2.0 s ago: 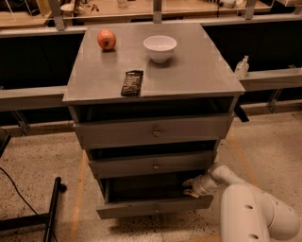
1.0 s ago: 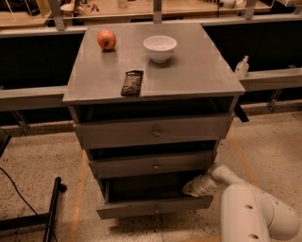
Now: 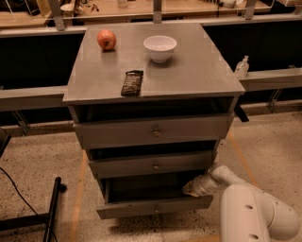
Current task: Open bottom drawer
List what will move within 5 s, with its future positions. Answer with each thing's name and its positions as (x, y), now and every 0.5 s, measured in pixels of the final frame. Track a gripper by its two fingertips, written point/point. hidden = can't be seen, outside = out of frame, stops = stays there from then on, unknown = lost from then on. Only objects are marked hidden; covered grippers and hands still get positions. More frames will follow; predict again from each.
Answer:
gray wooden bottom drawer: (155, 195) (155, 195) (155, 195) (155, 195) (155, 197) (155, 199) stops
robot gripper: (183, 190)/(183, 192) (183, 190)/(183, 192) (183, 190)/(183, 192) (183, 187)/(183, 192) (184, 180)/(184, 196) (185, 176)/(184, 198) (184, 181)/(184, 194) (184, 186)/(184, 192) (185, 191)/(185, 195) (185, 196)/(186, 199) (184, 199)/(184, 201)

